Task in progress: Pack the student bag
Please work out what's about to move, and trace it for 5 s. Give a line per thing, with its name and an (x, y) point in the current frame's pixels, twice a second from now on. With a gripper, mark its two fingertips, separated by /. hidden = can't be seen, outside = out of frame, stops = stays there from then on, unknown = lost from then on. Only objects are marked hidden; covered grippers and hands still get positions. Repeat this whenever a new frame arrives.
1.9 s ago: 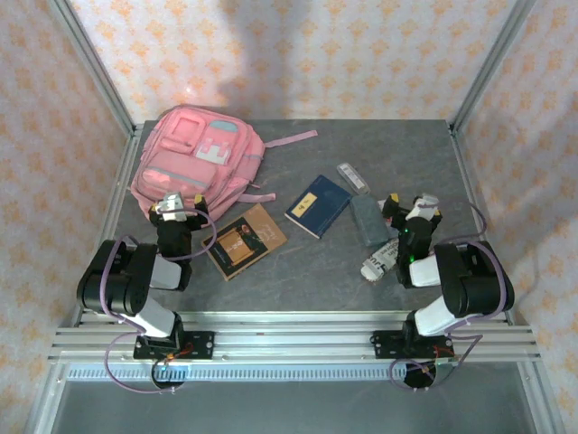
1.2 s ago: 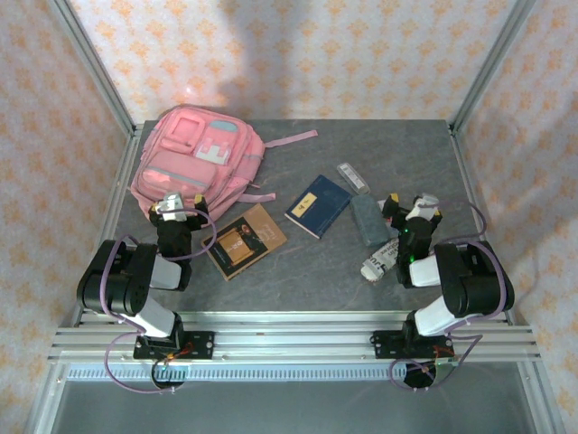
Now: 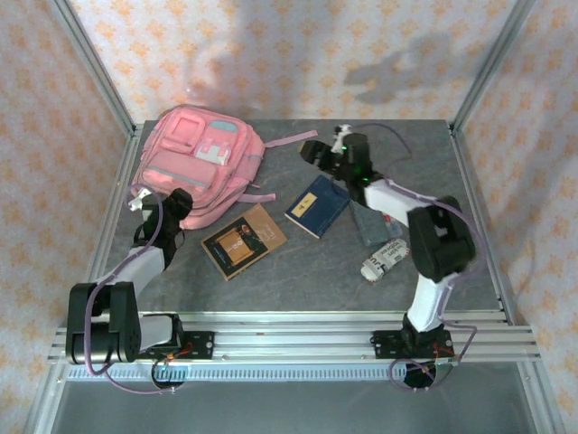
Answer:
pink backpack: (198, 165) (198, 165) (220, 160) (248, 159) (280, 160) (312, 161) (312, 161) (312, 161) (312, 161) (298, 162) (292, 164)
robot's left gripper: (170, 208)/(181, 193) (177, 216)/(186, 205) (185, 211)/(189, 206) (231, 184)/(234, 182) (250, 164)/(261, 160) (288, 198)/(300, 199) (306, 194)/(321, 196) (318, 189)/(318, 189) (283, 199)/(283, 199) (278, 210)/(278, 210) (274, 221)/(286, 223)
robot's right gripper: (303, 147)/(318, 154) (247, 157)/(259, 164) (262, 162)/(262, 162) (308, 150)/(308, 150) (339, 175)/(339, 175) (343, 171)/(343, 171) (343, 171)/(343, 171) (342, 169)/(342, 169) (344, 174)/(344, 174) (338, 171)/(338, 171) (336, 181)/(336, 181)

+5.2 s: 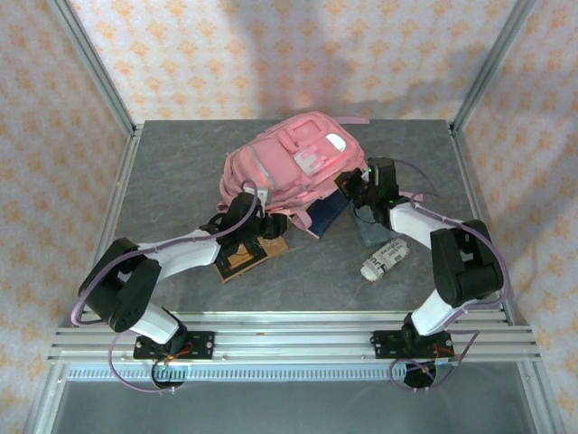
robot's left gripper: (270, 218)/(284, 219) (261, 201)/(279, 201) (253, 218)/(268, 216) (233, 223)/(248, 217) (235, 227)/(249, 221) (240, 213)/(255, 208) (252, 197)/(265, 194) (259, 216)/(268, 214) (254, 208)/(266, 206) (269, 207)/(283, 206) (284, 210)/(295, 210)
robot's right gripper: (335, 180)/(335, 180) (332, 182)/(335, 185) (317, 186)/(328, 192) (280, 184)/(292, 190) (282, 186)/(282, 186) (285, 164)/(285, 164) (289, 158)/(289, 158) (291, 158)/(291, 158) (289, 152)/(289, 152) stops

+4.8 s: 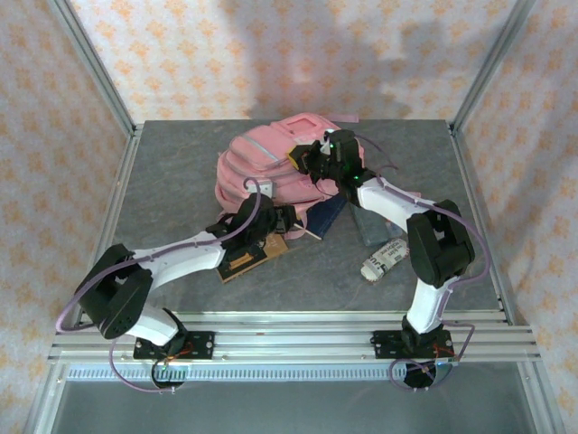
pink backpack: (288, 166) (287, 167) (286, 167) (286, 167) (290, 165) (292, 164) (293, 164) (295, 164) (297, 159) stops
robot's left gripper: (278, 210)/(292, 209) (291, 213)/(291, 213) (271, 210)/(271, 210) (267, 217)/(267, 217) (290, 218)/(290, 218) (293, 216)/(293, 216) (290, 215)/(290, 215) (240, 210)/(240, 210) (260, 210)/(273, 209) (279, 199)/(295, 200) (291, 197)/(291, 197)
robot's right gripper: (288, 154)/(288, 154) (288, 154)/(288, 154) (289, 153)/(289, 153) (284, 150)/(284, 151) (307, 165)/(321, 175) (311, 201)/(321, 214) (293, 200)/(293, 200) (306, 193)/(306, 193) (304, 183)/(304, 183) (302, 180)/(302, 180) (301, 180)/(301, 180)

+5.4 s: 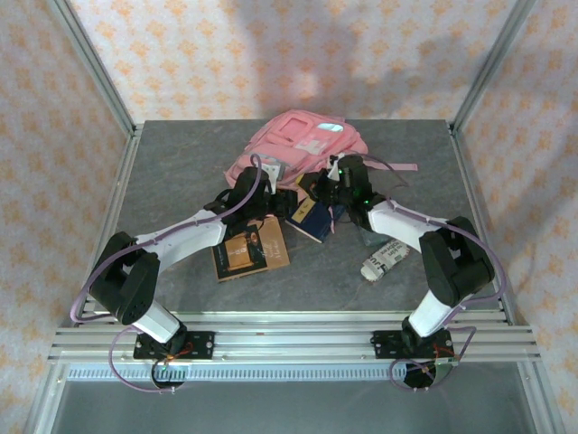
pink backpack: (295, 158) (295, 160) (294, 161) (294, 161) (293, 162) (291, 162) (284, 161) (264, 163) stops
robot's left gripper: (288, 195)/(296, 196) (290, 196)/(296, 197) (290, 197)/(291, 198) (288, 199)/(295, 200) (290, 202)/(290, 202) (263, 210)/(263, 210) (258, 207)/(258, 207) (291, 213)/(291, 213) (292, 214)/(292, 214) (286, 216)/(286, 216) (241, 220)/(241, 220)
robot's right gripper: (297, 182)/(297, 182) (296, 181)/(296, 181) (296, 182)/(296, 182) (294, 183)/(294, 183) (295, 184)/(295, 184) (298, 187)/(298, 187) (292, 175)/(292, 175) (308, 163)/(316, 170) (294, 197)/(303, 205) (292, 204)/(292, 204) (298, 196)/(298, 196)

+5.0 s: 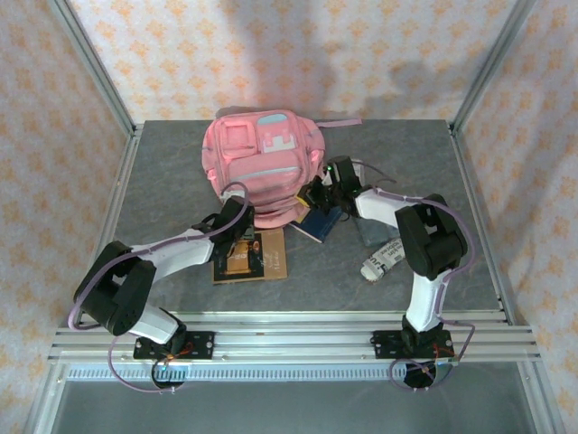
robot's left gripper: (242, 220)/(242, 220) (267, 214)/(267, 214) (247, 203)/(263, 199) (266, 212)/(284, 207) (269, 208)/(277, 206) (269, 209)/(273, 208) (253, 216)/(253, 216) (260, 215)/(260, 215) (280, 212)/(280, 212) (285, 213)/(285, 213) (258, 215)/(258, 215)
robot's right gripper: (298, 196)/(298, 196) (303, 170)/(303, 170) (312, 184)/(312, 184) (311, 182)/(311, 182) (309, 183)/(309, 183) (309, 183)/(309, 183) (309, 183)/(309, 183) (312, 168)/(312, 168) (323, 173)/(333, 184) (288, 198)/(296, 206) (292, 200)/(293, 201)

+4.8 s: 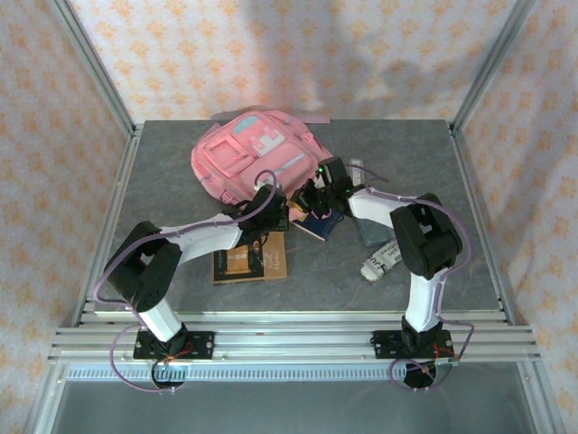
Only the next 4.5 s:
pink backpack: (263, 164) (256, 163) (246, 162) stops
robot's left gripper: (280, 214)/(280, 214) (224, 207)/(224, 207) (214, 201)/(214, 201) (218, 221)/(230, 215) (233, 277)/(242, 273) (224, 264)/(232, 258) (213, 255)/(224, 248) (212, 270)/(225, 259) (218, 266)/(230, 257) (223, 261)/(230, 255)
robot's right gripper: (291, 201)/(291, 201) (292, 196)/(292, 196) (277, 182)/(281, 185) (296, 176)/(308, 181) (265, 219)/(274, 218) (277, 235)/(283, 233) (270, 247)/(280, 244) (258, 239)/(266, 236) (258, 240)/(258, 240) (261, 235)/(261, 235)

